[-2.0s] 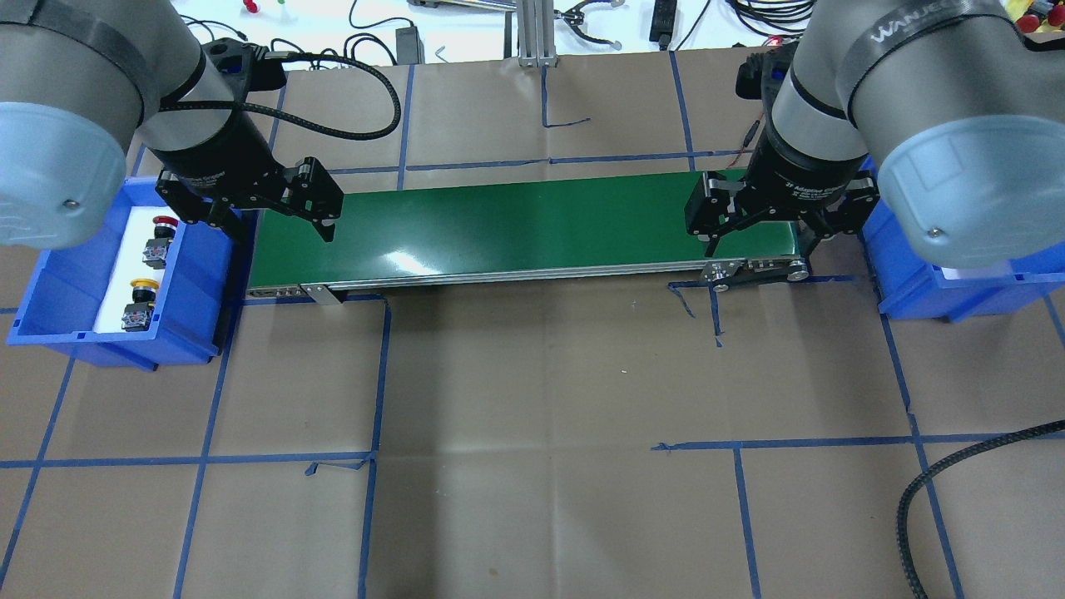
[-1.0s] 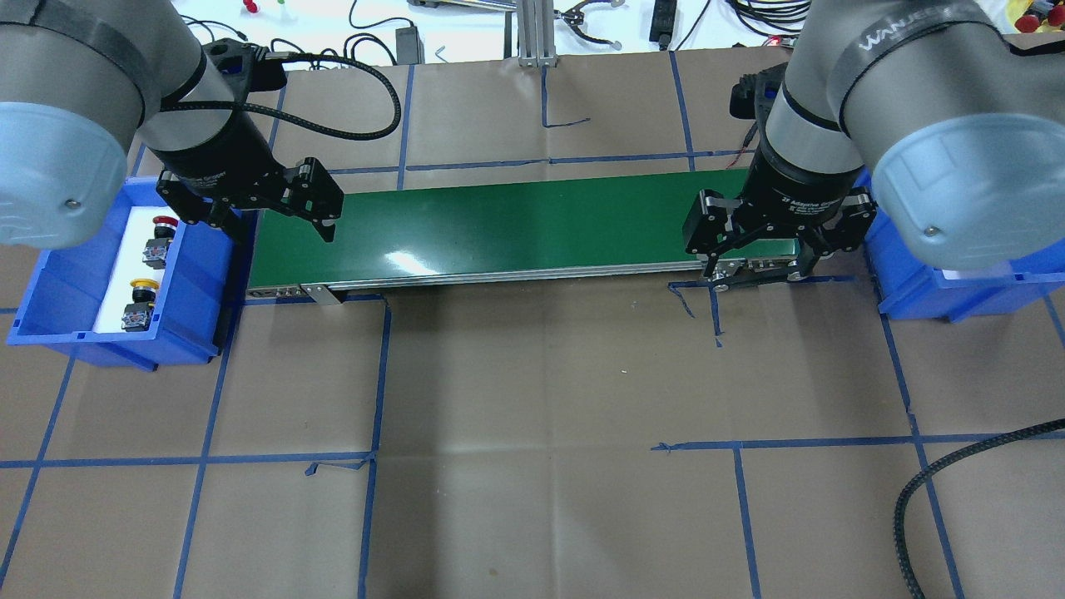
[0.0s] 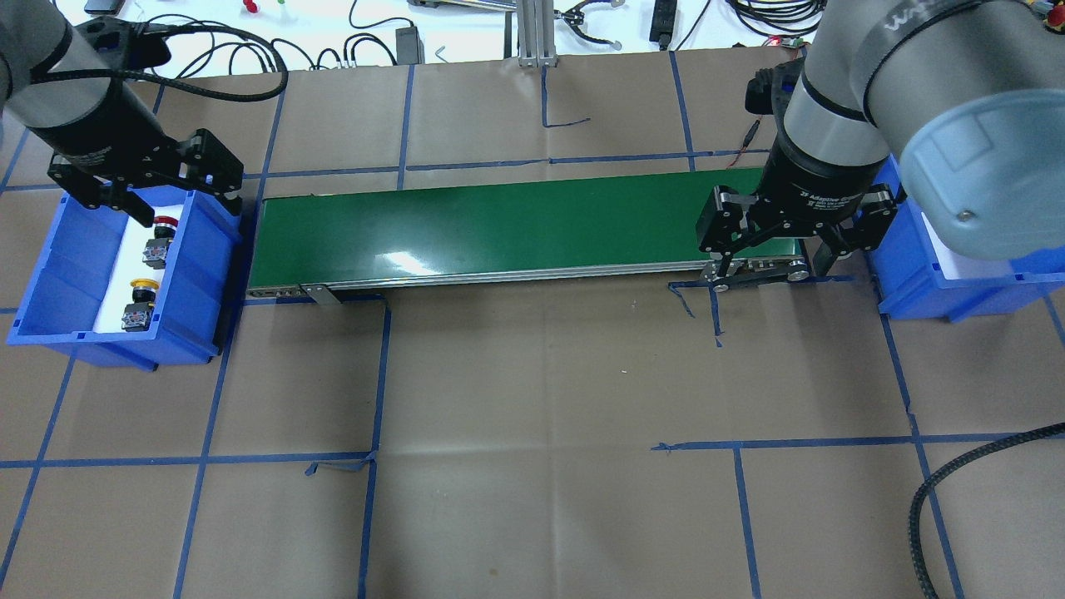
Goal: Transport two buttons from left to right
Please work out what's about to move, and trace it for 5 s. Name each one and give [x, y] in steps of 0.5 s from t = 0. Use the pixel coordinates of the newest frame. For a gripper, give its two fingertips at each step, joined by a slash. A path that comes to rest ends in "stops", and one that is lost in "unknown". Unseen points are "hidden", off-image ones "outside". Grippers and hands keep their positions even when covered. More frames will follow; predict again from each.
yellow-capped push button: [140, 304] [140, 304] [140, 304] [140, 304] [140, 304] [140, 304] [140, 304] [139, 304] [129, 298] [93, 258] [56, 219]
robot's left gripper: [155, 218]/[235, 208] [93, 228]/[171, 218] [12, 252]/[85, 242] [22, 261]/[87, 252] [70, 268]/[129, 260] [100, 292]/[157, 286] [121, 309]/[175, 304] [121, 309]/[172, 304] [125, 312]/[151, 310] [67, 273]/[96, 271] [37, 210]/[68, 209]
robot's right gripper: [724, 269]/[814, 269] [722, 259]/[813, 261] [724, 261]/[814, 263] [728, 252]/[820, 254] [729, 244]/[821, 245] [729, 242]/[821, 243] [727, 243]/[818, 245] stops

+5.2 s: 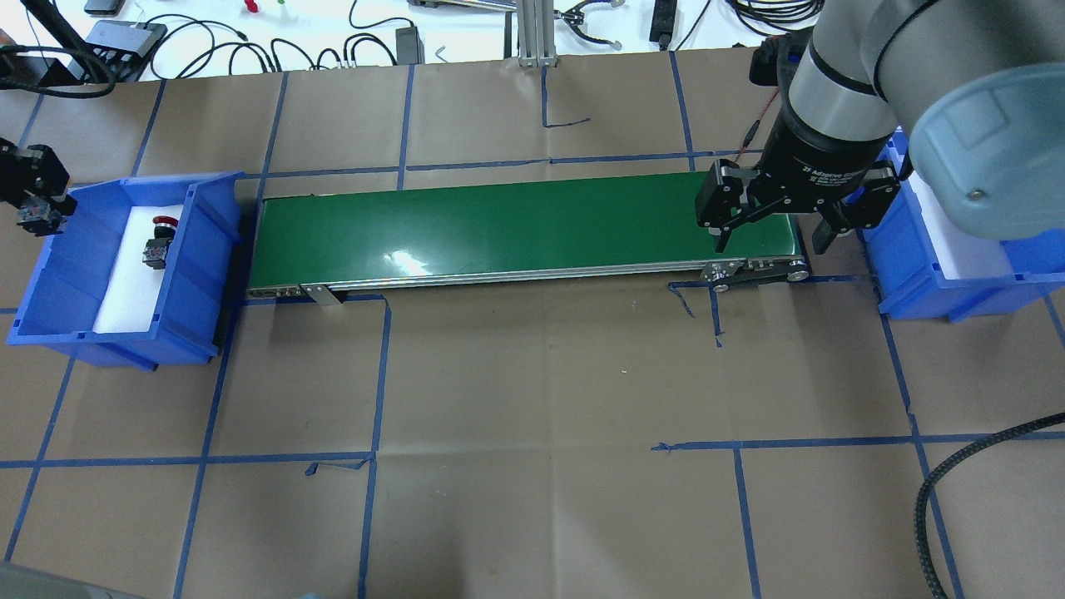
yellow-capped push button: [43, 205] [179, 181] [272, 190] [323, 211] [330, 220] [339, 228] [357, 229] [368, 229] [380, 227] [392, 226] [406, 224]
robot's left gripper: [66, 191]/[97, 190] [175, 182]/[205, 181] [279, 200]/[308, 198] [317, 219]/[343, 218] [320, 229]/[346, 228] [309, 226]/[356, 225] [276, 188]/[339, 186] [231, 162]/[304, 160] [190, 162]/[264, 158] [93, 172]/[164, 170] [42, 176]/[109, 175]

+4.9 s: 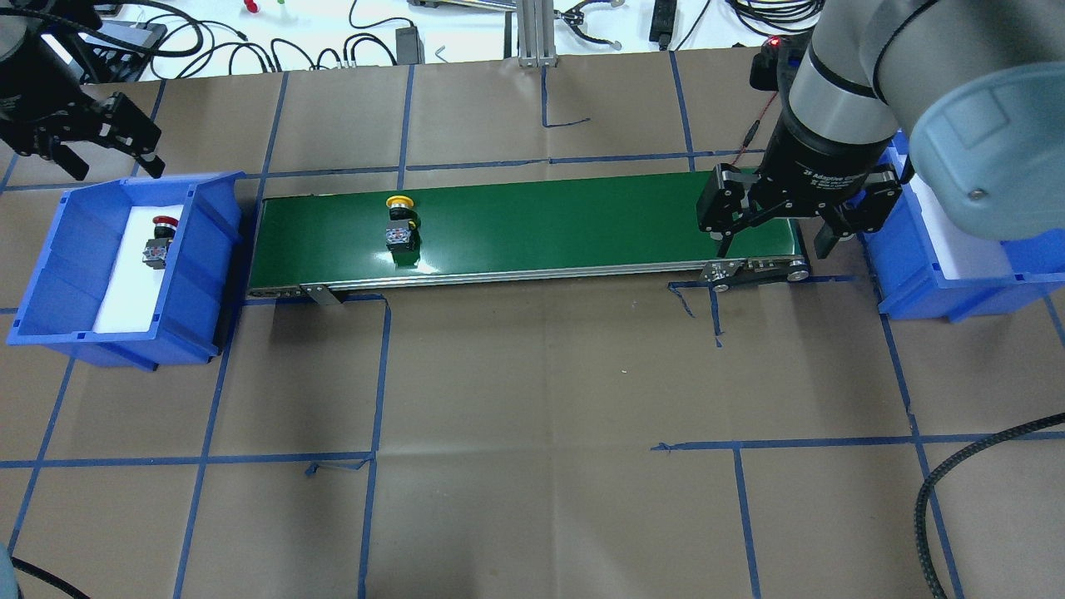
yellow-capped push button: [401, 225] [425, 223] [438, 221] [451, 221] [467, 219] [485, 218] [497, 217] [512, 216] [528, 214] [544, 213] [559, 212]
red-capped push button: [160, 241] [160, 241] [160, 241] [160, 241] [160, 241] [160, 241] [160, 241] [152, 237] [133, 228] [81, 205] [118, 195]
robot's left gripper: [45, 179]/[112, 178] [52, 164]/[114, 163] [83, 177]/[141, 176] [112, 205]/[168, 204] [121, 227]/[175, 226] [128, 237]/[180, 235] [136, 240]/[184, 239] [149, 241]/[172, 240] [126, 227]/[150, 226] [68, 200]/[96, 199] [100, 192]/[130, 190]
robot's right gripper: [725, 249]/[816, 251] [724, 249]/[815, 250] [725, 248]/[816, 249] [726, 247]/[817, 249] [725, 247]/[816, 249] [724, 247]/[815, 249] [723, 245]/[813, 248] [710, 213]/[795, 215] [700, 202]/[781, 205] [688, 193]/[763, 196] [671, 183]/[739, 187]

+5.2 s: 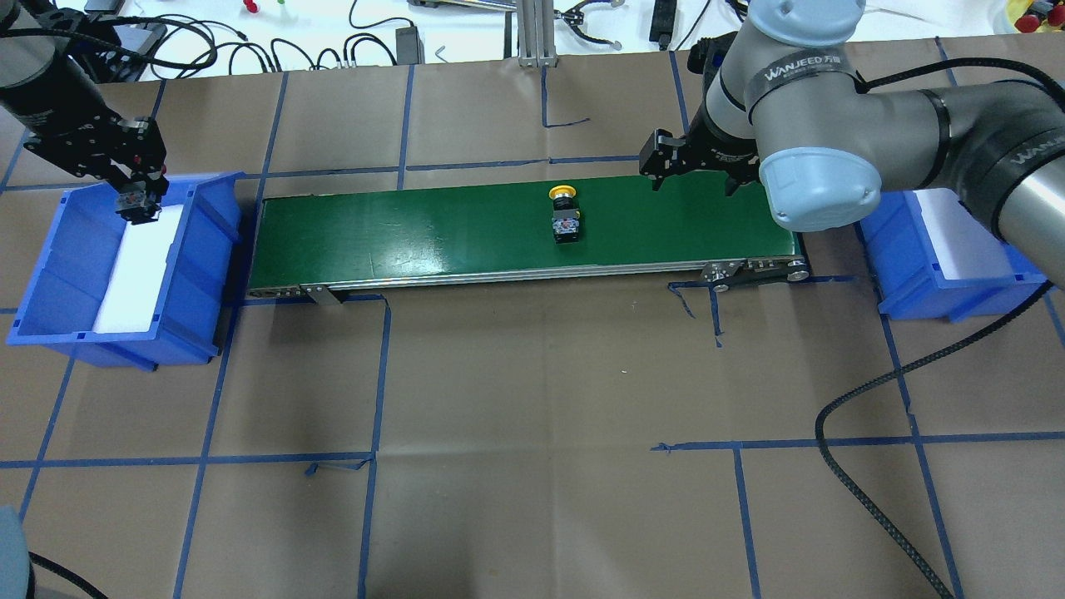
yellow-capped push button: [564, 211] [579, 211] [594, 210] [605, 209] [619, 209] [634, 208] [646, 207] [659, 206] [678, 204] [686, 185] [806, 126]
red-capped push button: [141, 193] [200, 207] [259, 221] [280, 227] [295, 231] [309, 235] [323, 235] [336, 235] [355, 234] [368, 233] [382, 232]
robot's left gripper: [131, 191]/[160, 189] [208, 203]/[238, 200] [257, 221]/[284, 218] [272, 230]/[298, 228] [288, 236]/[313, 234] [267, 218]/[322, 214] [240, 192]/[307, 189] [238, 219]/[318, 213] [232, 238]/[315, 233] stops
robot's right gripper: [660, 183]/[727, 189] [654, 186]/[718, 192] [657, 187]/[721, 193] [657, 191]/[721, 198] [655, 189]/[717, 196] [648, 187]/[709, 194] [642, 187]/[701, 193] [637, 200]/[696, 206] [646, 223]/[692, 228] [666, 207]/[693, 209] [751, 152]/[781, 154]

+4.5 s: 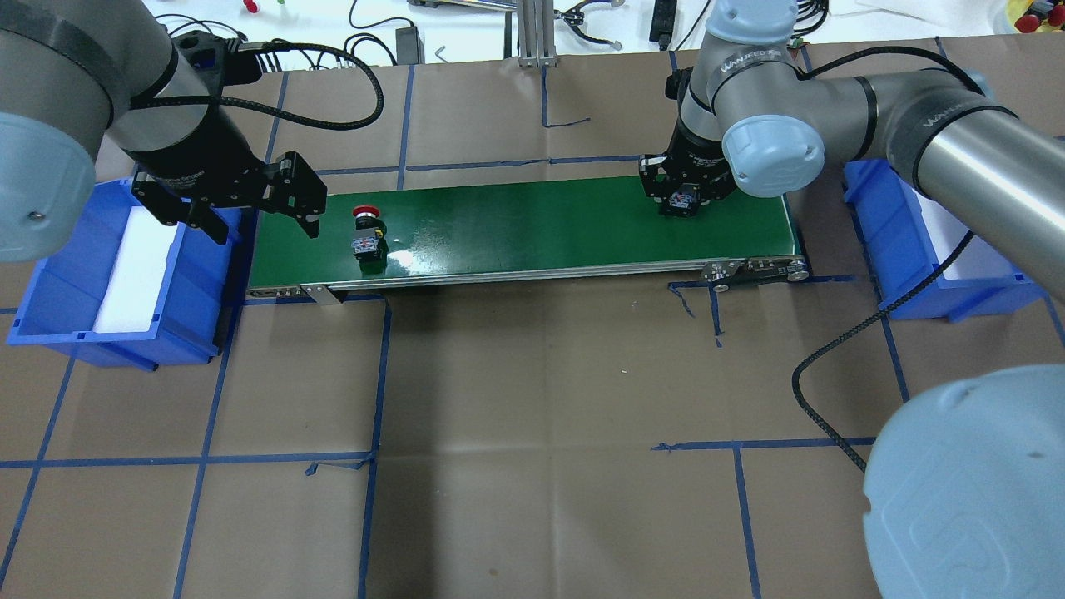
yellow-capped push button: [681, 188] [800, 129] [921, 94] [986, 137] [981, 190] [964, 216] [948, 241] stops
red-capped push button: [368, 233] [382, 232] [396, 231] [412, 231] [426, 231] [440, 229] [454, 228] [468, 228] [481, 226] [497, 225] [511, 224]
robot's right gripper: [666, 208]/[692, 210] [744, 156]/[774, 157] [922, 110]/[954, 106] [984, 164]/[1010, 158] [969, 223]/[994, 218] [946, 255]/[970, 250] [938, 267]/[961, 262] [931, 263]/[974, 254] [964, 217]/[1014, 206] [963, 145]/[1033, 131] [896, 106]/[974, 105]

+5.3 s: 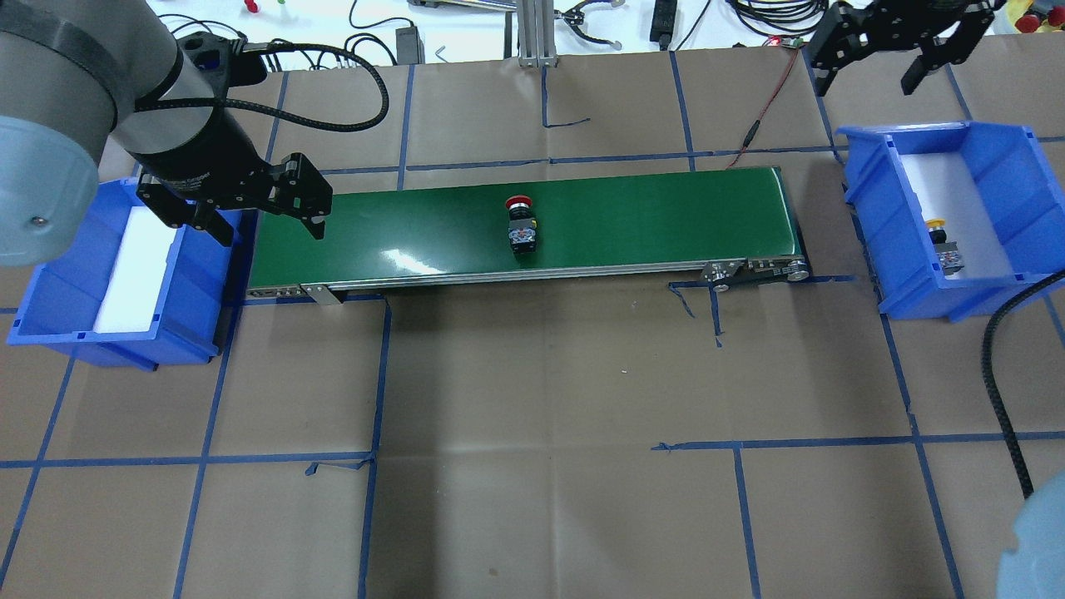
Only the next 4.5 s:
red-capped push button: [521, 223] [536, 222] [547, 221] [568, 220] [579, 220] [595, 218] [610, 217] [626, 216] [639, 216] [659, 215]
robot's right gripper: [822, 90]/[902, 89] [734, 113]/[812, 108] [713, 156]/[788, 155] [686, 177]/[754, 185] [680, 180]/[745, 190] [677, 171]/[741, 181] [666, 164]/[728, 173] [628, 174]/[689, 181] [621, 209]/[681, 216] [621, 220]/[678, 225]

